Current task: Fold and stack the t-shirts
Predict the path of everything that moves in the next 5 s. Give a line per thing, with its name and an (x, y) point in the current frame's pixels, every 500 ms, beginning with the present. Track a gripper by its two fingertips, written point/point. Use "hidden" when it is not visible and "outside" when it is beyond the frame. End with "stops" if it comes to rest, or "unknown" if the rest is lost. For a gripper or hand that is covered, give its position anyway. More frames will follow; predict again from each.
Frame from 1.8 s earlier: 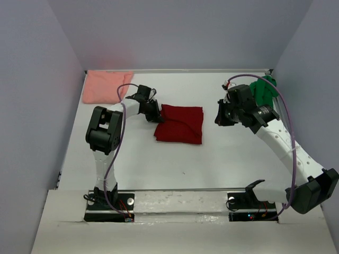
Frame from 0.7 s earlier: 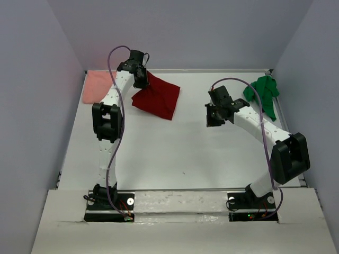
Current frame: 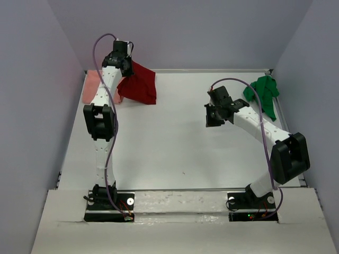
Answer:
red t-shirt: (138, 84) (123, 75) (118, 75) (113, 76) (102, 74) (102, 75) (99, 77) (97, 78) stops
pink t-shirt: (106, 87) (106, 87) (105, 87) (104, 87) (98, 86) stops
robot's left gripper: (129, 75)/(129, 75) (118, 67)/(118, 67) (104, 67)/(104, 67) (99, 71)/(99, 71) (87, 68)/(87, 68) (91, 68)/(91, 68) (81, 69)/(81, 69) (74, 79)/(80, 78) (71, 78)/(85, 74) (101, 44)/(117, 43) (112, 77)/(120, 77)
robot's right gripper: (207, 125)/(207, 125) (206, 129)/(206, 129) (206, 130)/(206, 130) (205, 135)/(205, 135) (204, 136)/(204, 136) (204, 138)/(204, 138) (204, 139)/(204, 139) (204, 140)/(204, 140) (202, 141)/(202, 141) (205, 140)/(205, 140) (206, 141)/(206, 141)

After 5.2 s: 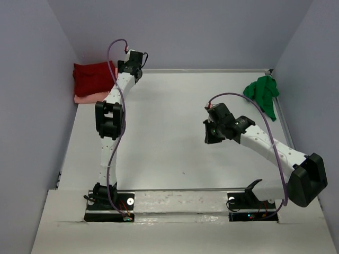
robot's left gripper: (118, 79)/(127, 80) (116, 90)/(125, 92) (114, 87)/(123, 89) (108, 84)/(117, 85) (109, 84)/(114, 84) (111, 86)/(111, 86) (103, 87)/(103, 87) (100, 89)/(100, 89) (100, 101)/(100, 101) (104, 105)/(111, 105) (107, 91)/(119, 89)

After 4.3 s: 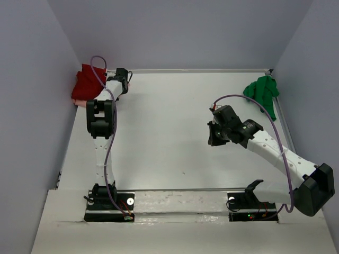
red t-shirt: (94, 85) (94, 85) (95, 85) (95, 85) (95, 85) (96, 85) (98, 84) (101, 82) (102, 81) stops
pink t-shirt: (98, 90) (98, 90) (99, 90) (99, 90) (99, 90) (99, 90) (101, 89) (105, 87) stops
robot's left gripper: (103, 104)/(103, 104) (107, 103)/(118, 103) (103, 81)/(105, 81) (95, 99)/(95, 99) (93, 109)/(93, 109) (101, 109)/(101, 109) (107, 105)/(107, 105) (123, 95)/(123, 95) (127, 95)/(127, 95) (125, 94)/(126, 94) (121, 99)/(121, 99)

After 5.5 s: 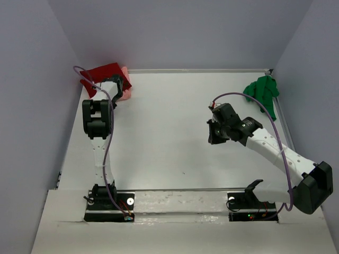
robot's left gripper: (104, 116)/(104, 116) (97, 114)/(97, 114) (100, 107)/(100, 107) (95, 105)/(95, 105) (92, 104)/(92, 104) (90, 101)/(90, 101) (92, 95)/(92, 95) (110, 89)/(110, 89) (138, 101)/(142, 100) (144, 98)/(150, 98) (139, 96)/(146, 95)
robot's right gripper: (209, 140)/(209, 140) (209, 140)/(209, 140) (209, 141)/(209, 141) (209, 141)/(209, 141) (209, 142)/(209, 142) (209, 142)/(209, 142) (209, 141)/(209, 141) (215, 137)/(215, 137) (221, 133)/(221, 133) (241, 94)/(248, 96) (247, 78)/(255, 80)

